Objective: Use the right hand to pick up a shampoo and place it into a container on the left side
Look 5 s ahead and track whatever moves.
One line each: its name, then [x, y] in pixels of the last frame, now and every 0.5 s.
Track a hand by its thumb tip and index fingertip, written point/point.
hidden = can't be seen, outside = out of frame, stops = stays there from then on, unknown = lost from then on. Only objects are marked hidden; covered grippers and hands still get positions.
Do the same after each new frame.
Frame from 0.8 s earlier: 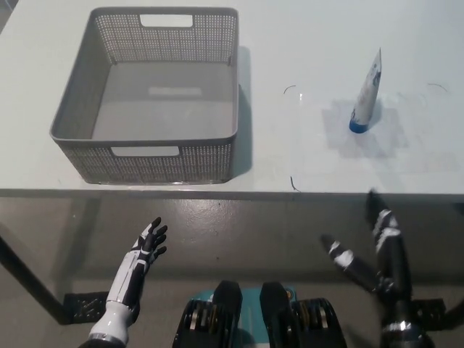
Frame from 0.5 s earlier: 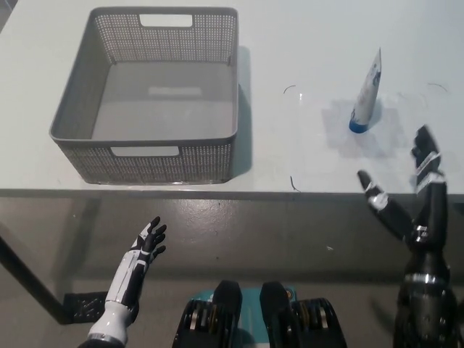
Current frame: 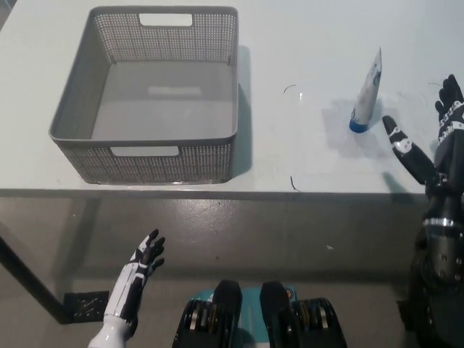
white shampoo tube with blue cap: [367, 96] [367, 96] [367, 96] [368, 96] [376, 102] [384, 107] [331, 43] [257, 10] [188, 38] [190, 81] [202, 107]
left robot hand: [148, 237]/[157, 230] [149, 240]/[158, 233] [149, 234]/[159, 227] [150, 229]/[160, 222] [151, 223]/[160, 216] [152, 223]/[160, 215] [152, 220]/[162, 213] [154, 217]/[163, 210] [156, 214]/[166, 207] [158, 213]/[168, 206] [160, 212]/[169, 205]
right robot hand: [385, 117]/[452, 75] [360, 104]/[414, 70] [345, 102]/[396, 78] [337, 98]/[376, 82] [357, 86]/[357, 70] [368, 85]/[376, 64] [318, 32]/[328, 24] [239, 0]/[249, 0] [161, 17]/[163, 1] [165, 56]/[159, 31] [176, 65]/[177, 43]

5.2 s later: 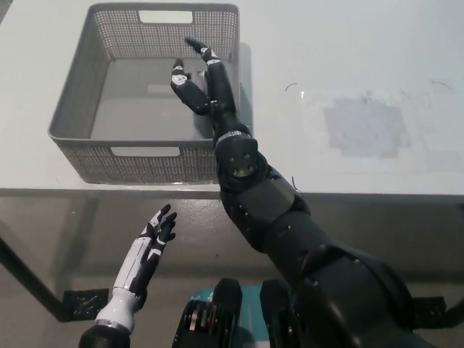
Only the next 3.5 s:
white shampoo tube with blue cap: [207, 115] [196, 134] stops
left robot hand: [160, 211]/[170, 204] [161, 210]/[171, 203] [163, 208]/[173, 201] [165, 209]/[174, 203] [166, 214]/[176, 207] [164, 218]/[175, 211] [162, 227]/[172, 221] [161, 235]/[171, 228]
right robot hand: [178, 60]/[186, 39] [171, 47]/[205, 24] [217, 8]/[252, 4] [311, 66]/[364, 3] [333, 220]/[374, 163] [328, 261]/[360, 209] [326, 262]/[355, 212] [326, 265]/[355, 215]

